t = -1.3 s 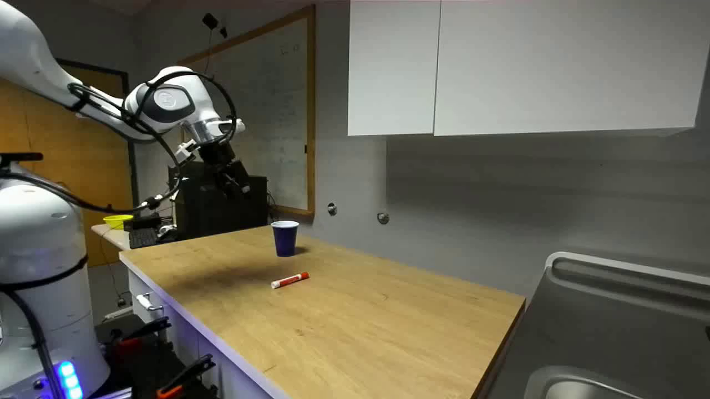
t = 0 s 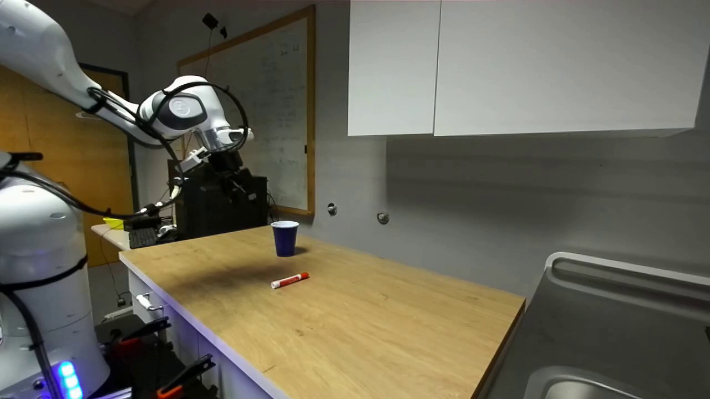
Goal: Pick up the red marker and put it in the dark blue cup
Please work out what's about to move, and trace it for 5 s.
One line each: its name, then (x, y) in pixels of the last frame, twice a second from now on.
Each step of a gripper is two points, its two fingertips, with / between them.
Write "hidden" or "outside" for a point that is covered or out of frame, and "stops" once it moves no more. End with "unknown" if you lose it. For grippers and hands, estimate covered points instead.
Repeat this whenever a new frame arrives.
red marker: (290, 280) (290, 280) (290, 280) (290, 281) (294, 283) (296, 284) (296, 284) (290, 272) (270, 241) (251, 209) (259, 204)
gripper: (256, 206)/(241, 209) (281, 232)/(265, 232) (301, 257)/(284, 255) (315, 273)/(297, 271) (320, 284)/(301, 281) (313, 283)/(304, 281) (312, 281)/(307, 280) (309, 270)/(305, 269) (293, 232)/(289, 232) (264, 199)/(260, 199) (265, 182)/(261, 182)

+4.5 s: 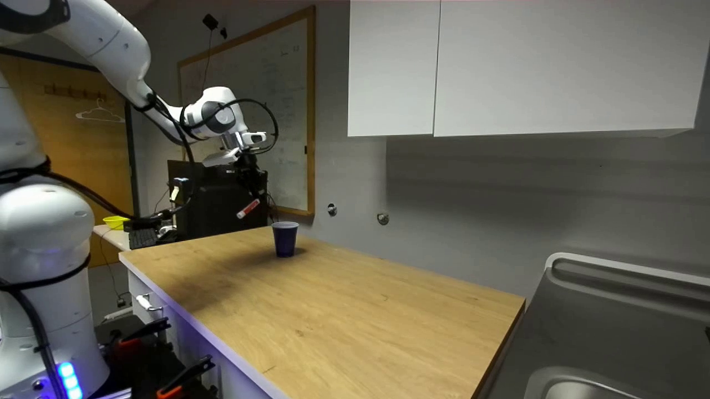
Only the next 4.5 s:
red marker: (250, 207) (260, 203) (270, 199) (279, 210) (287, 211) (292, 205) (300, 208) (303, 214) hidden hidden
dark blue cup: (285, 238) (285, 238) (285, 238) (287, 238) (292, 239) (293, 239) (293, 239) (293, 239) (297, 238) (302, 236)
gripper: (263, 197)/(259, 197) (266, 181)/(262, 182) (278, 189)/(274, 189) (285, 202)/(281, 202) (295, 202)/(291, 201) (298, 195)/(294, 195) (309, 198)/(305, 198) (310, 206)/(306, 206) (310, 211)/(305, 210) (315, 210)/(299, 208)

